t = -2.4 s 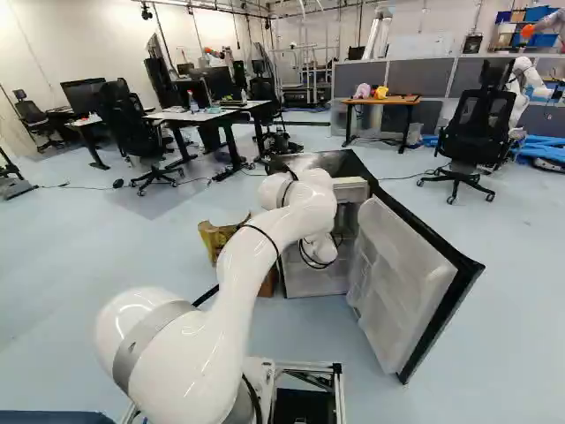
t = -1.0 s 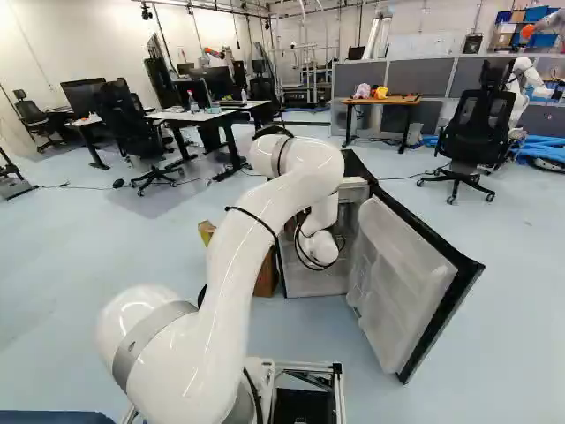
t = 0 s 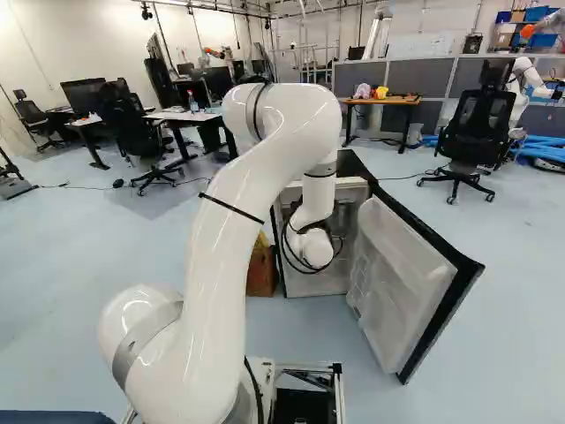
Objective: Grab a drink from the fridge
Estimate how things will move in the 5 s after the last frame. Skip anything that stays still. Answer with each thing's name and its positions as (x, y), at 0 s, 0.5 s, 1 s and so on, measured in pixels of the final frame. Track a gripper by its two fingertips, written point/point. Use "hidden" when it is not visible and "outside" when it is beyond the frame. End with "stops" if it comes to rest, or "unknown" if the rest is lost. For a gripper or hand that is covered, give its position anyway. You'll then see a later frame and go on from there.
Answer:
red soda can: hidden hidden hidden hidden hidden (306, 206) (306, 202) (305, 193) (305, 181) (305, 169) (302, 161)
robot gripper: (314, 214)/(326, 214) (311, 215)/(322, 215) (306, 216)/(319, 216) (304, 213)/(316, 213) (302, 210)/(315, 210) (301, 206)/(313, 206) (299, 201)/(313, 201) (298, 192)/(313, 192) (298, 180)/(312, 180) (298, 168)/(312, 168) (295, 160)/(310, 160)

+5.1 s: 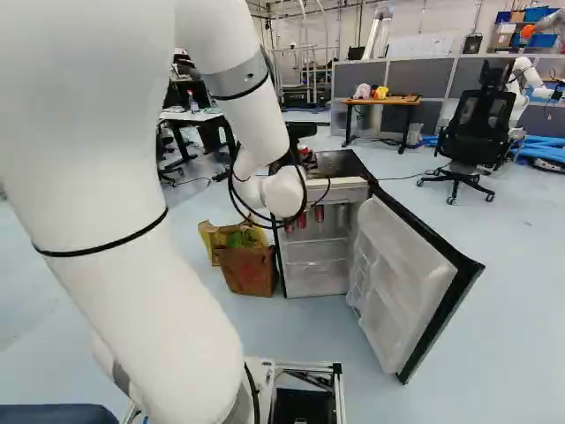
robot gripper: (295, 159)/(310, 159) (294, 157)/(309, 157) (294, 158)/(308, 158) (294, 160)/(308, 160) (293, 161)/(307, 161) (292, 160)/(306, 160) (290, 160)/(305, 160) (290, 163)/(305, 163) (281, 163)/(314, 162) (275, 165)/(316, 164) (274, 169)/(319, 168)

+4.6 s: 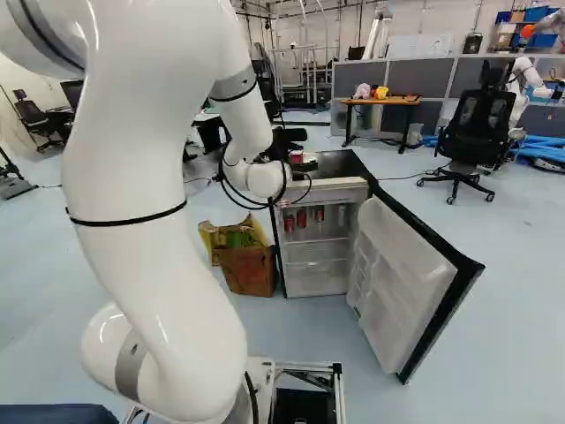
robot gripper: (275, 165)/(316, 164) (274, 170)/(319, 169) (273, 176)/(323, 175) (279, 179)/(334, 178) (293, 179)/(353, 179) (311, 178)/(371, 181) (329, 178)/(388, 183) (348, 178)/(405, 185) (366, 180)/(422, 191) (381, 185)/(435, 200) (395, 192)/(448, 210)

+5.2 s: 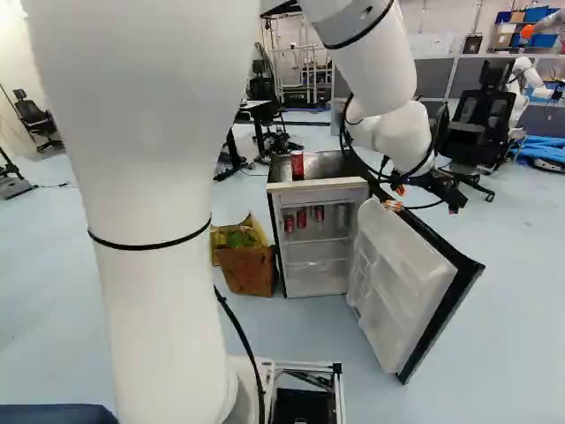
robot gripper: (400, 194)/(452, 214) (411, 195)/(458, 219) (418, 197)/(461, 223) (420, 200)/(460, 228) (421, 203)/(458, 232) (418, 206)/(454, 235) (415, 208)/(450, 238) (414, 210)/(448, 241) (411, 212)/(446, 243) (408, 214)/(442, 246) (403, 217)/(437, 249)

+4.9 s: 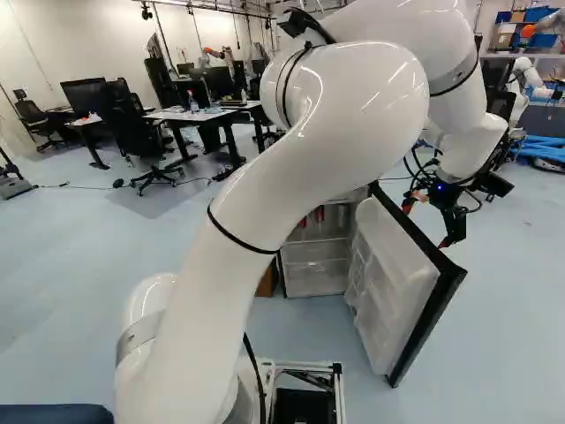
black mini fridge door with white lining: (399, 281) (388, 281) (373, 280) (358, 278) (346, 275) (338, 273) (333, 270) (330, 267) (326, 264) (325, 261) (323, 258)
robot gripper: (404, 216)/(438, 248) (399, 218)/(432, 251) (390, 219)/(422, 252) (381, 221)/(412, 253) (372, 221)/(402, 254) (362, 221)/(392, 254) (351, 222)/(381, 253) (340, 223)/(370, 252) (329, 224)/(360, 251) (320, 224)/(351, 250) (312, 225)/(344, 249)

